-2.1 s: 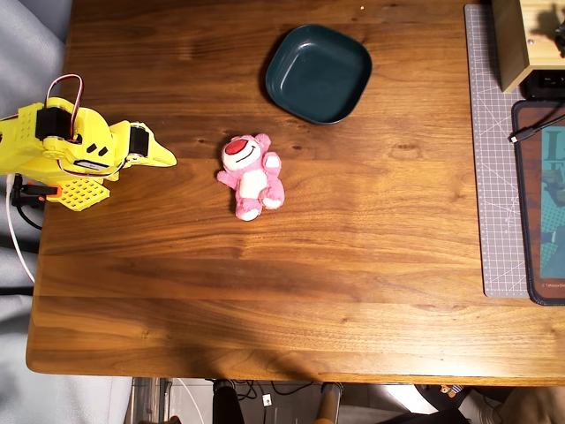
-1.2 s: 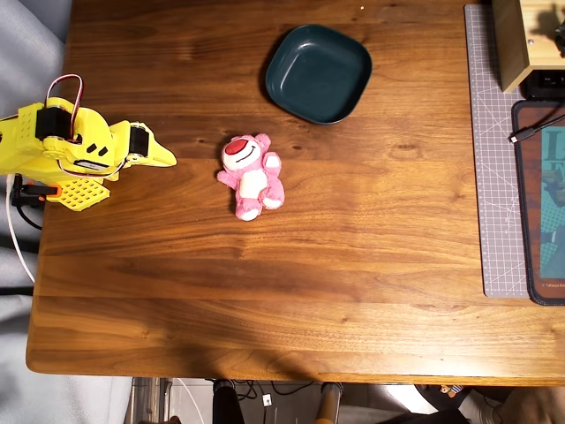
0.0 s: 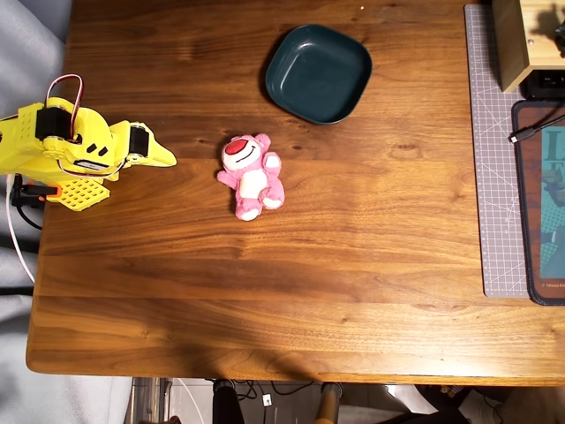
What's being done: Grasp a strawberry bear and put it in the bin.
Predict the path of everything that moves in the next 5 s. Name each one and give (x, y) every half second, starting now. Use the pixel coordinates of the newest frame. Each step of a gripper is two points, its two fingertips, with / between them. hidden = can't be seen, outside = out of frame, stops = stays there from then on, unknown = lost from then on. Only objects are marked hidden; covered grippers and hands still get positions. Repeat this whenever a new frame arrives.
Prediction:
yellow robot gripper: (175, 162)/(168, 164) (175, 162)/(168, 164) (175, 162)/(168, 164) (175, 162)/(168, 164) (175, 161)/(168, 164) (175, 158)/(168, 161) (203, 152)/(185, 155) (253, 156)/(213, 160) (280, 155)/(220, 163) (281, 167)/(221, 170) (282, 178)/(222, 177)

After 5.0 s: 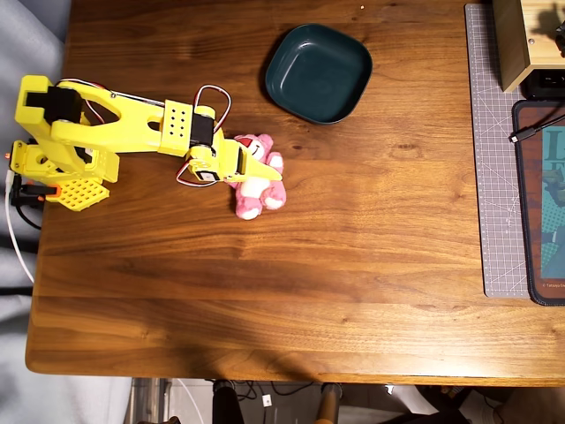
pink plush bear: (256, 175) (252, 173) (227, 166) (209, 123) (215, 55) (254, 55) (293, 55) (312, 53) (317, 50) (323, 46) (314, 77)
yellow robot gripper: (282, 178)/(222, 177) (278, 170)/(216, 169) (241, 164)/(215, 165) (227, 123)/(201, 123) (236, 47)/(196, 60) (272, 47)/(236, 59) (309, 48)/(277, 59) (329, 43)/(296, 57) (336, 36)/(302, 54) (344, 29)/(307, 51) (318, 39)/(302, 47)

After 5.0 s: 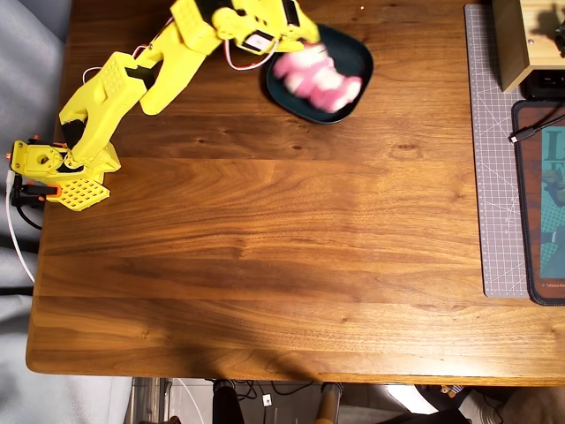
yellow robot gripper: (318, 39)/(302, 47) (268, 59)/(261, 62) (199, 71)/(190, 75) (165, 130)/(124, 132) (164, 152)/(126, 153) (171, 165)/(144, 165) (173, 166)/(146, 166) stops

